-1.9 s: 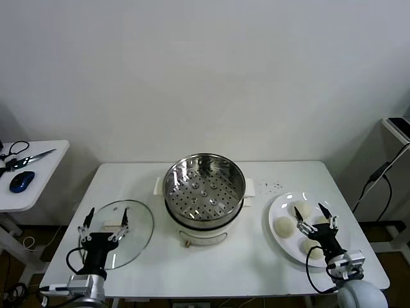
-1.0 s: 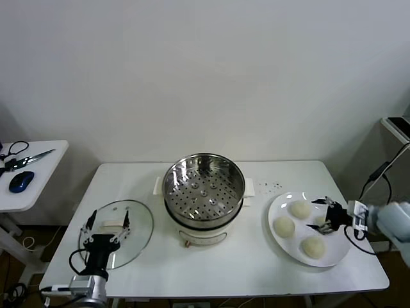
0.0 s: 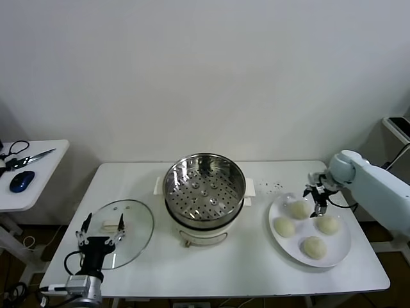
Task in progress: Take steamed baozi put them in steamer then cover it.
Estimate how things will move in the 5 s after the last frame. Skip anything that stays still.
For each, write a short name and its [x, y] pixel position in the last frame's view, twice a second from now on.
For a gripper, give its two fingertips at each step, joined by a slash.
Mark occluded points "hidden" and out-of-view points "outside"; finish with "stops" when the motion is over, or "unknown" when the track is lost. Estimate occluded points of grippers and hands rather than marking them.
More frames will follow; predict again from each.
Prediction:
white baozi: [300, 209] [298, 209] [294, 202] [285, 175] [243, 151] [209, 161] [204, 175] stops
robot's left gripper: [91, 213]/[122, 213] [91, 213]/[121, 213] [90, 215]/[121, 215] [91, 217]/[122, 217] [91, 219]/[122, 219] [86, 218]/[117, 217] [83, 214]/[115, 213] [82, 214]/[114, 212] [82, 211]/[115, 210] [84, 212]/[117, 211] [83, 214]/[115, 214]
robot's right gripper: [303, 200]/[309, 221] [299, 203]/[305, 221] [297, 199]/[303, 214] [273, 158]/[285, 173] [223, 148]/[242, 156] [199, 165]/[217, 166] [195, 178]/[214, 178] [194, 170]/[217, 172] [233, 147]/[252, 163] [286, 185]/[295, 208] [292, 214]/[298, 237]

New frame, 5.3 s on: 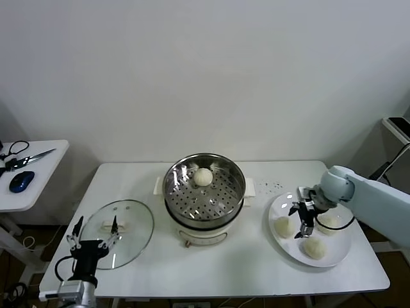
white baozi: [284, 227] [284, 227] [285, 216] [279, 189] [237, 158] [201, 171] [187, 189] [185, 194] stops
robot's left gripper: [82, 216]/[115, 215] [83, 216]/[115, 216] [82, 217]/[114, 217] [86, 216]/[118, 216] [91, 215]/[123, 215] [92, 211]/[124, 213] [92, 211]/[123, 213] [92, 211]/[124, 212] [93, 210]/[125, 212] [90, 212]/[122, 213] [89, 215]/[120, 215]
robot's right gripper: [290, 218]/[295, 241] [284, 218]/[288, 240] [286, 217]/[289, 235] [275, 172]/[278, 189] [228, 147]/[230, 166] [194, 170]/[197, 188] [186, 186]/[188, 204] [187, 182]/[191, 203] [225, 168]/[232, 190] [281, 194]/[290, 217] [310, 227]/[320, 251]

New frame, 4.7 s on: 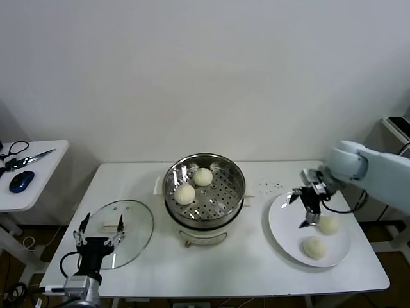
white baozi: [314, 247] [314, 247] [313, 247] [307, 228] [277, 188] [235, 182] [211, 204] [207, 210] stops
robot's right gripper: [298, 212]/[307, 236] [313, 234]/[323, 258] [313, 239]/[321, 259] [305, 222]/[315, 240] [266, 171]/[284, 183] [215, 179]/[236, 182] [200, 209]/[222, 207] [194, 212]/[220, 209] [204, 178]/[229, 182] [271, 165]/[285, 187] [320, 205]/[327, 228]

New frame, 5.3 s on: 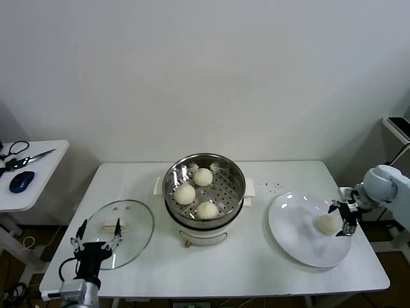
white baozi: [327, 225] [327, 225] [321, 214] [306, 195] [261, 168] [226, 163] [225, 175] [224, 188] [224, 191] stops
robot's left gripper: [86, 219]/[118, 218] [86, 221]/[118, 219] [86, 221]/[118, 219] [89, 220]/[120, 219] [98, 217]/[129, 217] [101, 216]/[132, 217] [100, 217]/[131, 217] [101, 215]/[131, 215] [99, 213]/[130, 214] [94, 209]/[126, 210] [93, 204]/[124, 212]
robot's right gripper: [331, 215]/[338, 238] [328, 216]/[334, 238] [326, 217]/[331, 235] [304, 188]/[308, 204] [253, 151]/[256, 168] [224, 161]/[227, 178] [224, 182]/[228, 198] [224, 178]/[229, 200] [231, 162]/[235, 185] [240, 147]/[235, 171] [264, 144]/[248, 162]

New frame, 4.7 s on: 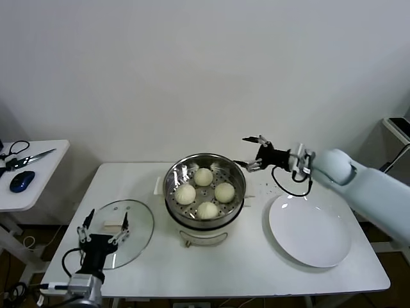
glass lid with white handle: [117, 234] [117, 234] [117, 234] [117, 234] [117, 234] [116, 233] [112, 229] [98, 217] [103, 194] [158, 184] [199, 182]
robot's left gripper: [94, 209]/[126, 211] [97, 202]/[123, 216] [114, 211]/[121, 230] [115, 213]/[117, 230] [115, 205]/[118, 221] [116, 204]/[119, 215] [116, 206]/[117, 208] [102, 193]/[103, 195] [100, 167]/[101, 169] [154, 154]/[155, 156] [195, 153]/[196, 155]
robot's right gripper: [246, 142]/[236, 164] [277, 153]/[258, 168] [302, 179]/[281, 188] [310, 189]/[288, 197] [312, 191]/[290, 198] [309, 194]/[288, 202] [305, 193]/[284, 201] [306, 191]/[284, 200] [304, 188]/[284, 197] [305, 187]/[285, 196] [309, 188]/[288, 197]

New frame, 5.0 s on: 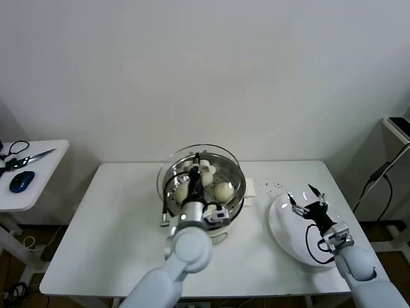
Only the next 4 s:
robot's left gripper: [195, 153]/[196, 155] [207, 156]/[207, 158] [206, 159]/[206, 161] [206, 161]/[206, 163] [205, 159]/[206, 165] [203, 156]/[205, 173] [187, 161]/[192, 181] [140, 163]/[157, 181] [108, 188]/[137, 195]

